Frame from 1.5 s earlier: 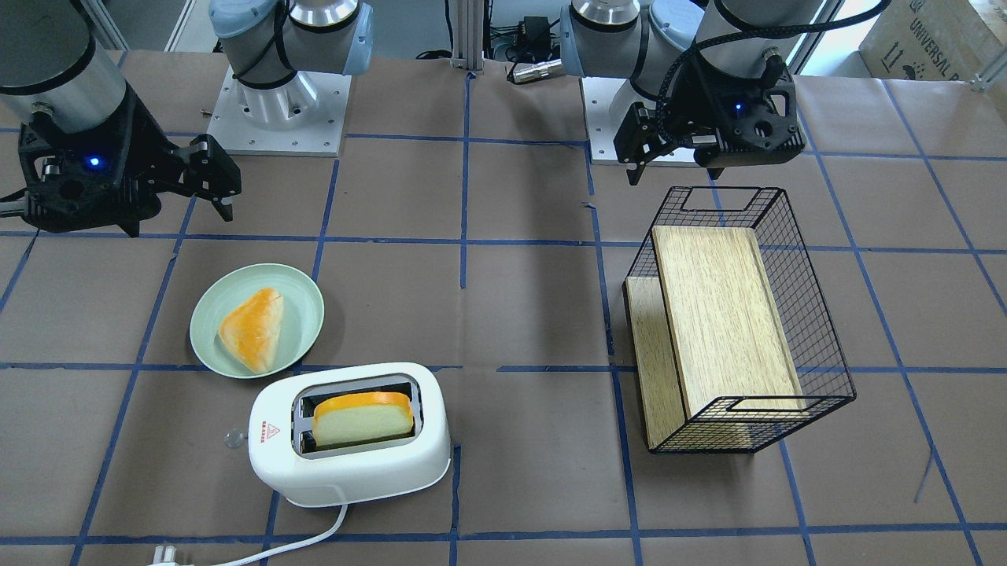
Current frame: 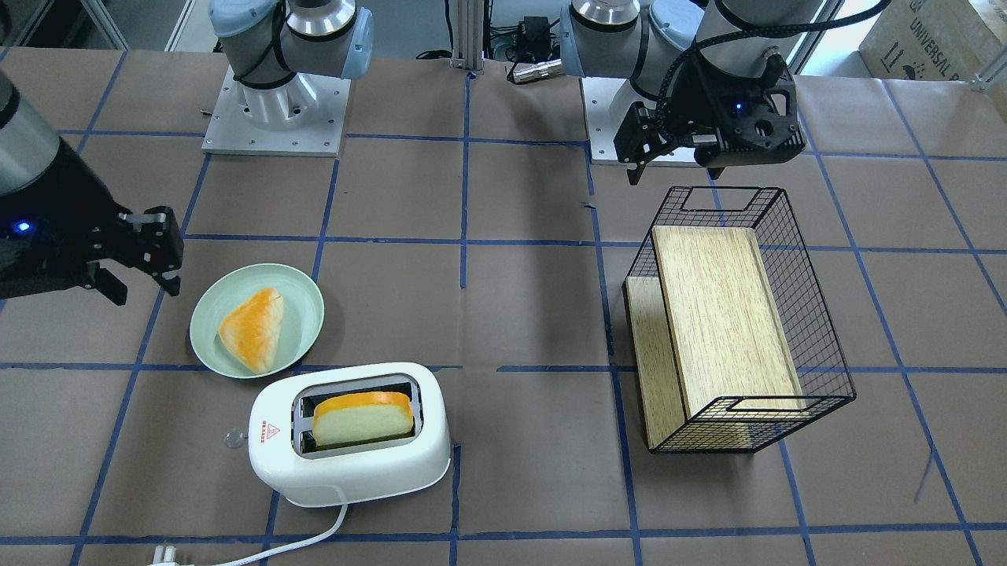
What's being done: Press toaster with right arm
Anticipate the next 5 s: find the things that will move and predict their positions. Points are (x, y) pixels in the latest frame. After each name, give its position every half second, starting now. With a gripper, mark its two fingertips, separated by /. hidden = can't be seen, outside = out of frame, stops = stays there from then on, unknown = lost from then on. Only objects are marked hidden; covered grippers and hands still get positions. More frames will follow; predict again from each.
robot's right gripper: (181, 287)/(125, 297) (157, 392)/(155, 392) (212, 449)/(212, 449) (226, 453)/(226, 454) (231, 444)/(231, 444) (238, 429)/(238, 429) (243, 424)/(243, 424) (241, 428)/(241, 428) (239, 427)/(239, 427) (244, 430)/(244, 430) (252, 436)/(252, 436)

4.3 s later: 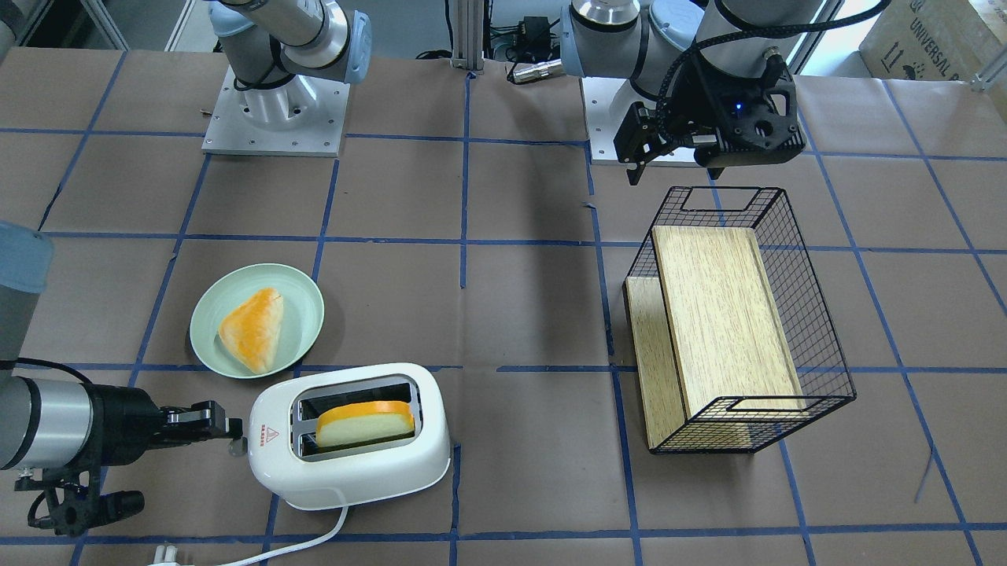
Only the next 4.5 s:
robot's right gripper: (242, 428)/(242, 428) (249, 434)/(249, 434) (255, 438)/(255, 438) (258, 440)/(258, 440) (243, 453)/(242, 453) (220, 464)/(218, 465) (142, 429)/(77, 446) (127, 354)/(13, 380) (224, 244)/(128, 271) (249, 206)/(162, 223)

